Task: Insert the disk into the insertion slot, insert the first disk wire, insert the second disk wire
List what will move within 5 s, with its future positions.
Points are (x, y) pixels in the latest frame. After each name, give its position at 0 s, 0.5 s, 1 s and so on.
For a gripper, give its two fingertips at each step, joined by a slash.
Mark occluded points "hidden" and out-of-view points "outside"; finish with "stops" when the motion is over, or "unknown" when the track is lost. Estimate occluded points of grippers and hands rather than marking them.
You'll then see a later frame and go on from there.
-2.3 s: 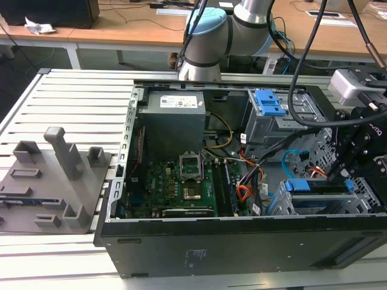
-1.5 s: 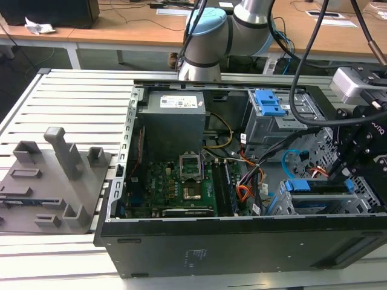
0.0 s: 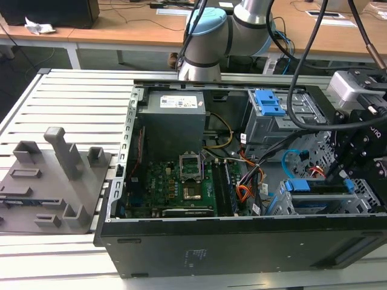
gripper: (331, 175)/(333, 178) (332, 177)/(334, 180) (336, 169)/(340, 176) (343, 161)/(347, 168) (343, 160)/(348, 168) (345, 163)/(346, 164) (346, 163)/(346, 164) (345, 163)/(345, 163) (335, 163)/(335, 164) (327, 164)/(327, 164) (327, 164)/(327, 164)

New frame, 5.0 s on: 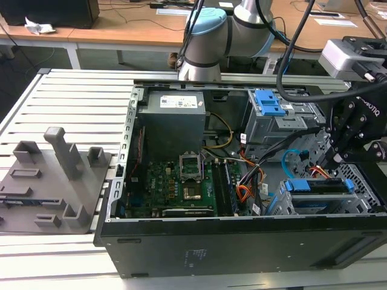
gripper: (327, 164)/(327, 164) (326, 164)/(327, 164) (326, 164)/(327, 164) (323, 157)/(330, 171) (317, 147)/(324, 160) (315, 144)/(322, 156) (315, 142)/(321, 155) (314, 143)/(323, 155) (304, 145)/(312, 157) (299, 148)/(308, 160) (298, 150)/(307, 162)

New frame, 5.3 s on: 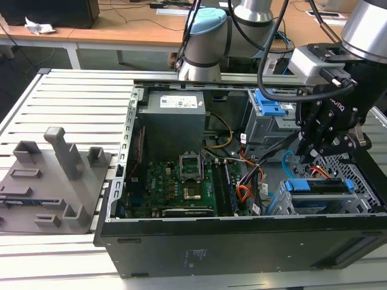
blue SATA data cable: (294, 161) (294, 163) (294, 164) (296, 167) (298, 168) (299, 168) (300, 168) (300, 168) stops
gripper: (299, 152)/(305, 160) (301, 155)/(303, 158) (304, 160)/(306, 162) (307, 167)/(309, 170) (313, 168)/(315, 171) (313, 171)/(315, 174) (313, 171)/(315, 174) (313, 171)/(315, 174) (313, 171)/(314, 174) (312, 171)/(314, 174) (316, 171)/(317, 174)

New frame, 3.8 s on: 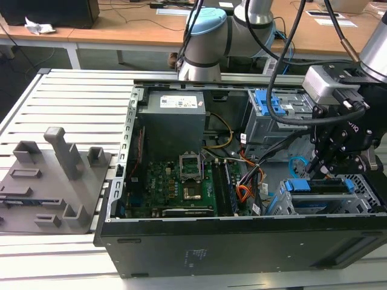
gripper: (313, 171)/(315, 174) (312, 171)/(314, 174) (314, 171)/(315, 174) (318, 171)/(320, 174) (319, 173)/(320, 176) (319, 174)/(321, 177) (320, 175)/(322, 178) (320, 178)/(321, 181) (319, 178)/(321, 182) (320, 174)/(323, 181) (328, 164)/(332, 171)

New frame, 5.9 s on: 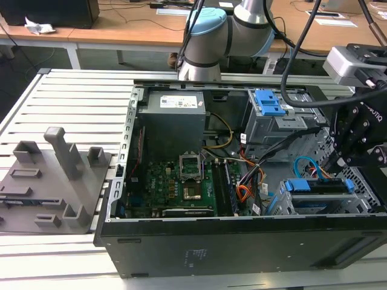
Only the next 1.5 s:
gripper: (329, 164)/(332, 170) (330, 167)/(330, 167) (324, 167)/(324, 167) (313, 167)/(313, 168)

